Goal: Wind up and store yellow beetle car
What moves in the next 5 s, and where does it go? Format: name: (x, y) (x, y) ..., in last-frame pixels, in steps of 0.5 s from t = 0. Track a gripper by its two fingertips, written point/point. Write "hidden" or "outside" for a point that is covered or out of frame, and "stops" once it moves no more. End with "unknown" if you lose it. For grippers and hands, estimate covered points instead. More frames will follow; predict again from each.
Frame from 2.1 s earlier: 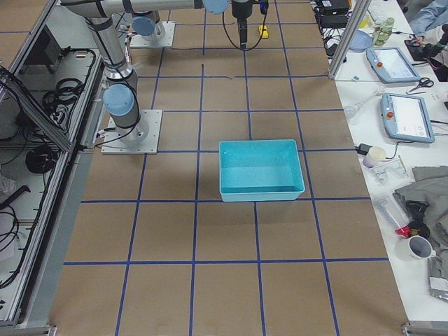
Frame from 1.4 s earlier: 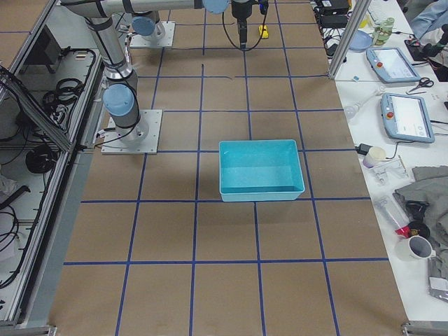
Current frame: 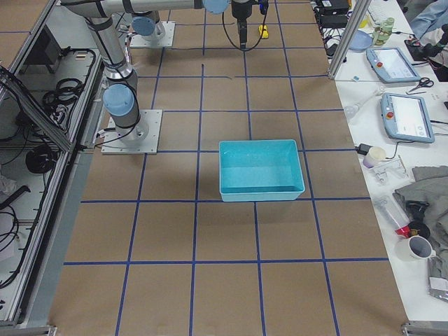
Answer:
robot's left gripper: outside outside outside outside outside/(242, 0) outside/(242, 0) outside outside (251, 7)/(266, 8) (254, 21)/(268, 21) (254, 28)/(268, 29)

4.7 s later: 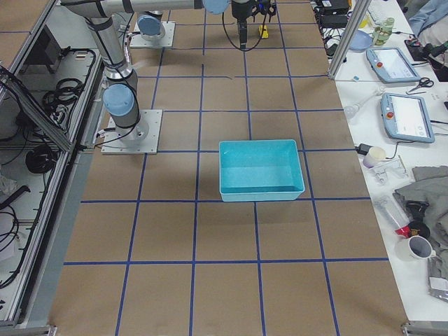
yellow beetle toy car: (263, 32) (263, 32) (263, 32) (264, 32) (264, 34) (264, 38) stops
robot's left gripper: (254, 24)/(268, 24) (254, 30)/(267, 30) (254, 32)/(266, 33) (258, 32)/(264, 32) (259, 36)/(266, 36) (259, 40)/(266, 40) stops

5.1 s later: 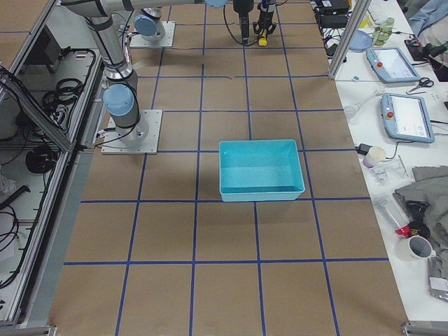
yellow beetle toy car: (262, 39) (262, 37) (262, 35) (262, 33) (261, 31) (261, 33) (264, 44) (269, 71) (273, 99) (276, 114) (277, 119)
robot's left gripper: (257, 41)/(264, 41) (257, 38)/(264, 38) (257, 36)/(264, 37) (257, 35)/(263, 35) (256, 34)/(263, 34) (255, 32)/(264, 32) (253, 26)/(266, 27) (251, 10)/(265, 12) outside outside/(251, 3) outside/(248, 1)

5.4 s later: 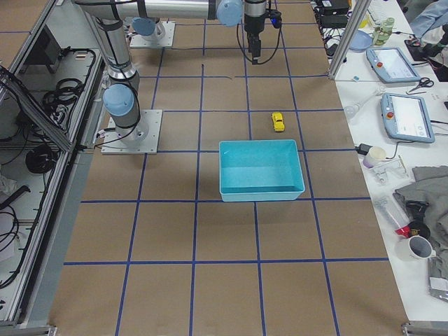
yellow beetle toy car: (278, 122) (278, 122) (278, 122) (278, 122) (278, 122) (279, 119) (280, 117) (276, 135) (264, 167) (260, 175) (258, 177)
robot's right gripper: (251, 54)/(255, 65) (259, 78)/(270, 89) (265, 95)/(281, 101) (268, 112)/(286, 115) (271, 118)/(287, 120) (274, 120)/(283, 121) (276, 114)/(286, 115) (272, 130)/(282, 133) (259, 164)/(269, 169) (254, 176)/(263, 181) (249, 168)/(266, 177)

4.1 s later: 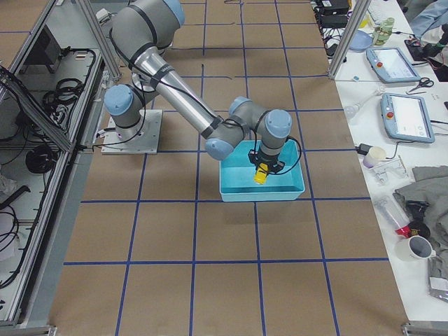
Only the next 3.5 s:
robot's right gripper: (257, 169)/(267, 173) (253, 176)/(262, 181) (249, 164)/(267, 174) (250, 128)/(271, 137) (243, 89)/(262, 100) (244, 62)/(257, 76) (245, 42)/(252, 55) (245, 36)/(248, 49)

